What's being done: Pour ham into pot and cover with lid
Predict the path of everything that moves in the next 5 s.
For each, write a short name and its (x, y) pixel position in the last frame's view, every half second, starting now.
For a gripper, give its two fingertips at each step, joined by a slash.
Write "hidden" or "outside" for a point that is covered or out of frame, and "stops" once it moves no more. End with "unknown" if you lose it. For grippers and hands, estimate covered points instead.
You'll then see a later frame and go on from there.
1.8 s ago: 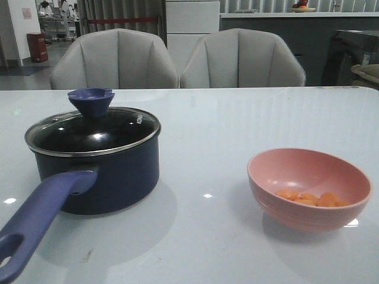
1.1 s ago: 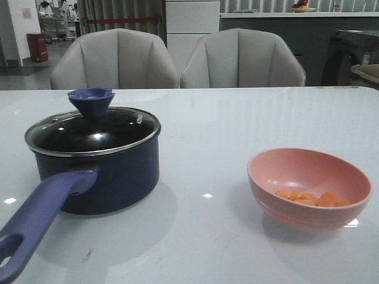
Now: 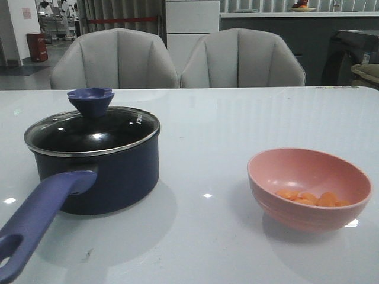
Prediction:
left gripper: outside outside outside outside outside outside (6, 27)/(64, 17) (45, 47)/(99, 43) (76, 77)/(126, 77) (78, 101)/(128, 104) (80, 107)/(131, 110)

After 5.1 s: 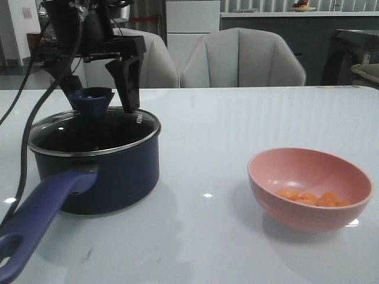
glass lid with blue knob: (93, 127) (93, 127) (93, 127) (93, 127) (93, 127) (93, 127) (93, 125) (64, 114) (27, 100) hidden hidden
left gripper: (80, 107)/(131, 110) (73, 109)/(127, 113) (69, 111)/(122, 115) (65, 112)/(119, 117) (64, 113)/(117, 118) (69, 113)/(116, 116) (71, 111)/(117, 115) outside outside outside outside

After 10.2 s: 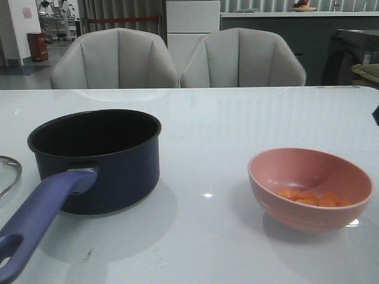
pink bowl: (309, 189) (309, 189) (306, 178) (260, 113) (153, 34) (102, 39) (96, 57) (90, 54) (76, 31) (77, 47) (96, 48)
orange ham slices: (313, 200) (313, 200) (313, 200) hidden (159, 55) (111, 66) (108, 90) (103, 89) (92, 70) hidden hidden
right gripper: (375, 120)/(378, 140) (346, 157)/(378, 177) (329, 171)/(359, 187) (285, 124)/(299, 134) (184, 44)/(197, 52) (125, 35)/(141, 42) (101, 45)/(117, 50) (98, 58)/(113, 61) (89, 48)/(104, 52) (95, 76)/(108, 77) (106, 62)/(120, 64)

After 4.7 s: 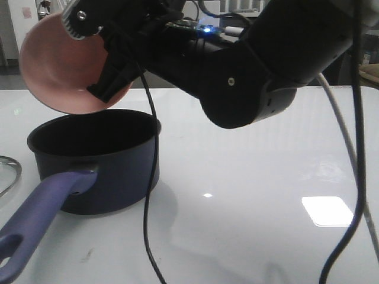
pink bowl: (76, 63) (111, 37) (197, 55) (268, 88) (321, 116) (327, 140) (322, 163) (321, 169) stops
right gripper: (96, 95)/(109, 95) (114, 37)/(129, 41) (217, 52)/(231, 57) (290, 82)/(303, 86) (347, 112)/(359, 115) (348, 127)/(368, 129) (334, 139)/(364, 139) (316, 79)/(352, 81) outside outside outside

